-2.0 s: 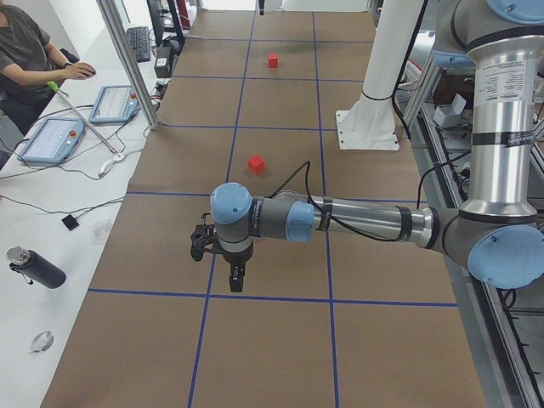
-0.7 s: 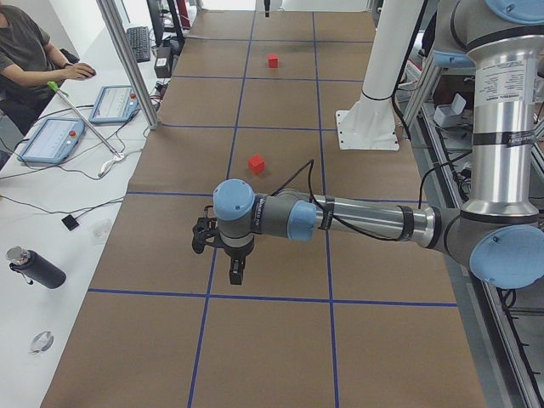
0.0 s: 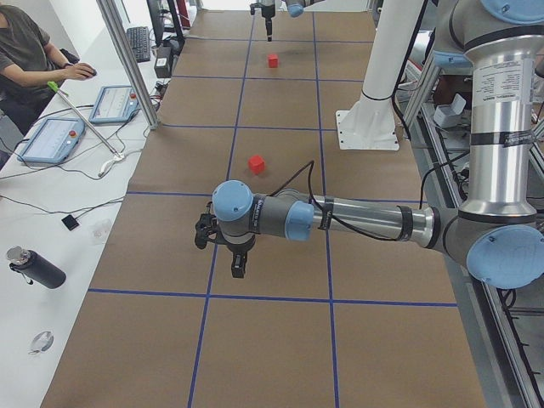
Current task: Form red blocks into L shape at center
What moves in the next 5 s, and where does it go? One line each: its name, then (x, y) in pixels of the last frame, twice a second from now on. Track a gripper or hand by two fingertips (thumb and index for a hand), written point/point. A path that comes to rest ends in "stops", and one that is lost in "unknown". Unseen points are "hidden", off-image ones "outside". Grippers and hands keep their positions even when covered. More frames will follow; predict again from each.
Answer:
red block: (273, 60) (273, 60) (273, 60) (273, 60) (270, 61) (268, 69) (267, 89) (266, 109) (266, 121) stops
seated person's hand: (83, 66)/(95, 71) (84, 66)/(95, 71) (84, 66)/(96, 71) (84, 65)/(96, 71) (73, 65)/(81, 70) (66, 65)/(72, 69) outside outside outside outside outside
robot's left gripper: (241, 271)/(246, 242) (241, 270)/(246, 242) (241, 270)/(246, 241) (241, 271)/(246, 242) (241, 271)/(246, 242) (241, 267)/(247, 238) (242, 263)/(248, 234) stops
robot's right gripper: (270, 42)/(270, 36) (273, 53)/(271, 47) (273, 60)/(272, 54) (274, 63)/(273, 57) (274, 62)/(273, 58) (268, 72)/(268, 68) (267, 99)/(269, 94) (264, 119)/(266, 114) (267, 124)/(269, 118) stops

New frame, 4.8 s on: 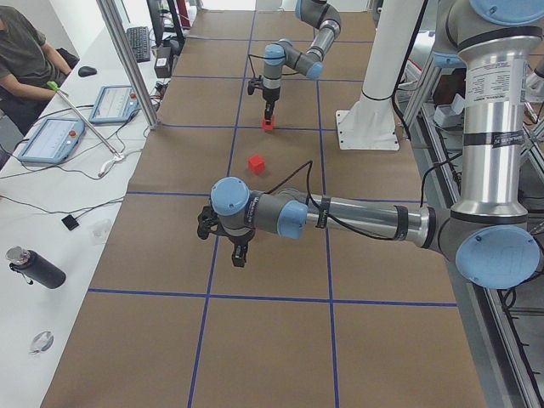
robot's left gripper: (243, 260)/(248, 233) (243, 261)/(248, 233) (243, 261)/(248, 233) (237, 250)/(242, 223) (233, 209)/(239, 185) (253, 169)/(249, 150) (266, 159)/(254, 146) (263, 157)/(250, 144) (267, 160)/(254, 148) (266, 166)/(254, 154) (265, 167)/(253, 155)
robot's right gripper: (268, 126)/(270, 119) (269, 127)/(270, 120) (269, 127)/(271, 119) (268, 120)/(270, 110) (265, 90)/(268, 83) (261, 74)/(263, 66) (260, 67)/(262, 58) (261, 62)/(263, 54) stops

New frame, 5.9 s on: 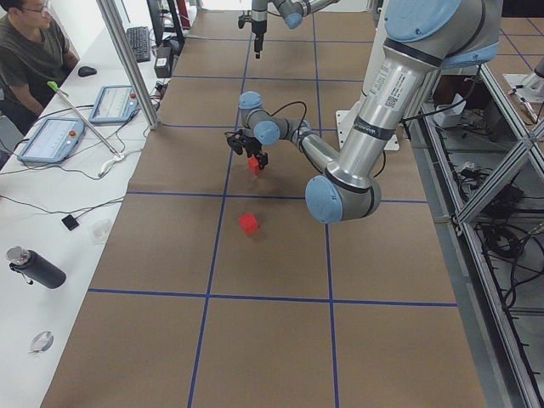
red block: (255, 165) (250, 150) (246, 135) (241, 121) (245, 121) (249, 122) (254, 122) (257, 122) stops
robot's left gripper: (261, 169)/(250, 158) (253, 160)/(246, 152) (243, 132)/(241, 124) (240, 125)/(241, 118) (243, 126)/(245, 119) (247, 124)/(249, 118) (254, 124)/(255, 118) (254, 125)/(256, 118) stops

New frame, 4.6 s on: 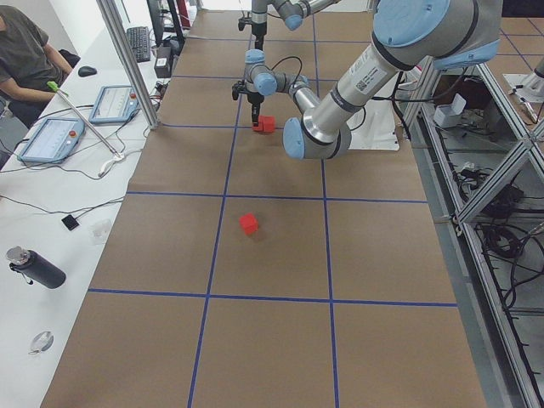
robot's left gripper: (256, 127)/(257, 120) (258, 127)/(259, 120) (259, 127)/(260, 120) (259, 127)/(259, 120) (259, 127)/(260, 120) (258, 128)/(260, 117) (256, 120)/(258, 108) (255, 136)/(257, 122) (253, 182)/(255, 165) (254, 207)/(249, 189) (255, 215)/(247, 197)

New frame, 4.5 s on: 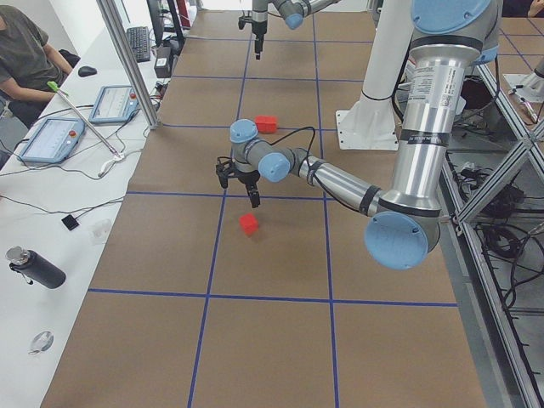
red block: (248, 224) (248, 224) (248, 224) (248, 224) (246, 220) (233, 196) (241, 162) (253, 141) (255, 132) (252, 131) (251, 130)
robot's left gripper: (254, 207)/(249, 189) (255, 215)/(247, 197) (253, 230)/(245, 211) (252, 233)/(244, 216) (244, 228)/(240, 217) (231, 201)/(225, 191) (244, 166)/(235, 159) (258, 140)/(248, 136) (262, 136)/(251, 134) (257, 134)/(246, 133) (257, 132)/(246, 131)

